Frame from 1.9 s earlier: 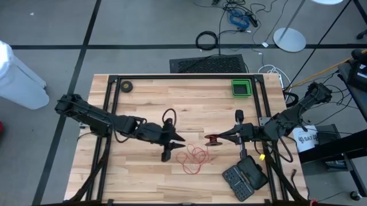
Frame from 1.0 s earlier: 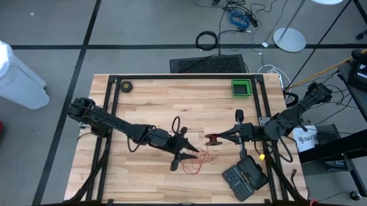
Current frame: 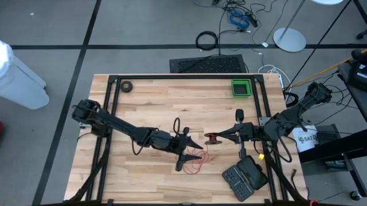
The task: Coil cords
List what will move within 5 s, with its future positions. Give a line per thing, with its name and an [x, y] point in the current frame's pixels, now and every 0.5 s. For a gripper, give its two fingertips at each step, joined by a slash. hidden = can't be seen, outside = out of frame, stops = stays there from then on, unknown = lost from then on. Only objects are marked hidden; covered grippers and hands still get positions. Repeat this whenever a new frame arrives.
robot's left gripper: [203, 149]/[202, 158] [205, 148]/[204, 157] [205, 149]/[204, 157] [205, 150]/[203, 159] [205, 150]/[204, 159] [205, 149]/[204, 157] [205, 151]/[205, 154] [199, 148]/[199, 148] [191, 143]/[191, 143] [184, 142]/[184, 142] [183, 142]/[183, 142]

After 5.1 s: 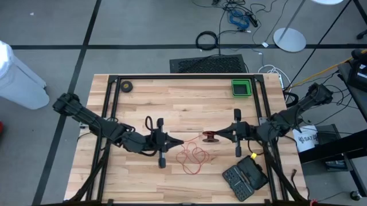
dark red spool: [210, 137] [208, 134] [205, 130] [205, 133] [213, 139] [216, 142] stops
robot's left gripper: [184, 142]/[184, 142] [197, 150]/[197, 150] [204, 160]/[204, 160] [205, 161]/[205, 161] [198, 156]/[198, 156] [183, 156]/[183, 157] [180, 161]/[178, 166] [192, 153]/[191, 158] [201, 150]/[200, 159] [208, 148]/[207, 159] [208, 145]/[208, 155]
robot's right gripper: [215, 132]/[215, 132] [210, 127]/[210, 127] [210, 127]/[210, 127] [211, 129]/[211, 129] [219, 135]/[219, 135] [221, 138]/[221, 138] stops

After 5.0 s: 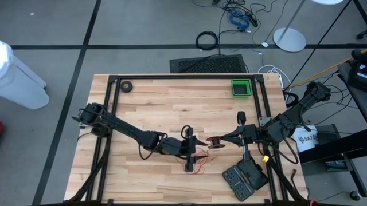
dark red spool: [216, 142] [216, 142] [216, 142] [216, 142] [216, 142] [216, 142] [216, 142] [210, 138] [201, 135] stops
robot's left gripper: [208, 145]/[208, 155] [208, 144]/[208, 155] [210, 144]/[210, 154] [209, 146]/[210, 151] [209, 147]/[209, 150] [203, 147]/[203, 147] [192, 148]/[192, 148] [195, 154]/[195, 154] [206, 156]/[206, 156] [210, 164]/[210, 164] [206, 163]/[206, 163]
robot's right gripper: [221, 138]/[221, 138] [221, 138]/[221, 138] [221, 138]/[221, 138] [221, 138]/[221, 138] [221, 138]/[221, 138] [221, 138]/[221, 138] [221, 138]/[221, 138] [214, 134]/[214, 134] [204, 129]/[204, 129] stops

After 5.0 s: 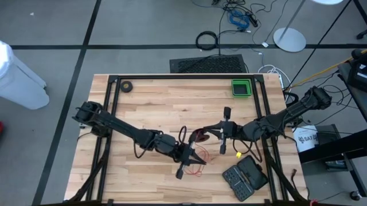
dark red spool: [200, 135] [200, 134] [199, 132] [199, 130] [205, 133] [209, 137] [209, 137] [209, 137] [208, 137] stops
robot's left gripper: [206, 163]/[206, 163] [201, 162]/[201, 162] [204, 164]/[204, 164] [207, 171]/[207, 171] [202, 168]/[200, 171] [194, 161]/[192, 166] [193, 151]/[192, 156] [195, 150]/[195, 156] [198, 147]/[198, 156] [199, 145]/[199, 154] [202, 142]/[203, 151]
robot's right gripper: [203, 128]/[203, 128] [204, 129]/[204, 129] [202, 126]/[202, 126] [201, 125]/[201, 125] [211, 130]/[211, 130] [213, 131]/[213, 131] [213, 131]/[213, 131] [213, 131]/[213, 131] [212, 133]/[212, 133] [210, 135]/[210, 135] [209, 135]/[209, 135]

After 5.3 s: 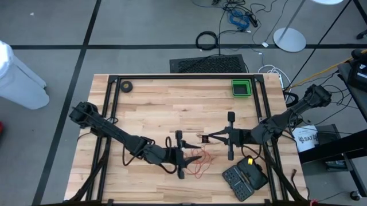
dark red spool: [205, 139] [205, 139] [205, 139] [205, 140] [206, 142] [206, 141] [205, 142] [204, 143] [204, 146] stops
robot's left gripper: [201, 147]/[202, 156] [199, 141]/[201, 150] [201, 140]/[202, 148] [202, 145]/[202, 146] [202, 146]/[202, 146] [202, 146]/[202, 146] [202, 146]/[202, 146] [201, 147]/[201, 148] [199, 152]/[199, 152] stops
robot's right gripper: [209, 135]/[209, 135] [209, 135]/[209, 135] [209, 135]/[209, 135] [209, 135]/[209, 135] [209, 138]/[209, 137] [209, 140]/[209, 136] [210, 138]/[210, 134] [211, 143]/[211, 133] [211, 145]/[211, 133] [212, 146]/[211, 135] [211, 148]/[210, 138]

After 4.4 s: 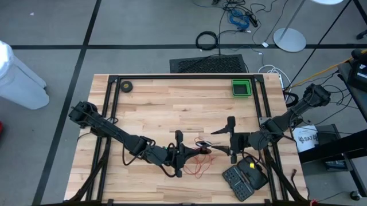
dark red spool: [204, 148] [204, 148] [203, 147] [203, 147] [203, 147] [203, 148] [203, 149] [204, 151] [204, 149] [207, 152] [210, 155]
robot's left gripper: [199, 152]/[199, 152] [199, 152]/[199, 152] [200, 152]/[200, 152] [200, 152]/[200, 152] [200, 152]/[200, 152] [200, 154]/[200, 154] [200, 154]/[200, 154] [200, 153]/[200, 157] [193, 151]/[194, 156] [194, 149]/[194, 154] [195, 145]/[195, 150]
robot's right gripper: [212, 146]/[211, 134] [211, 148]/[210, 138] [209, 149]/[208, 140] [207, 147]/[206, 139] [207, 145]/[207, 141] [207, 147]/[207, 146] [207, 146]/[207, 146] [207, 146]/[207, 146] [207, 144]/[207, 144] [210, 147]/[210, 147] [214, 150]/[214, 150]

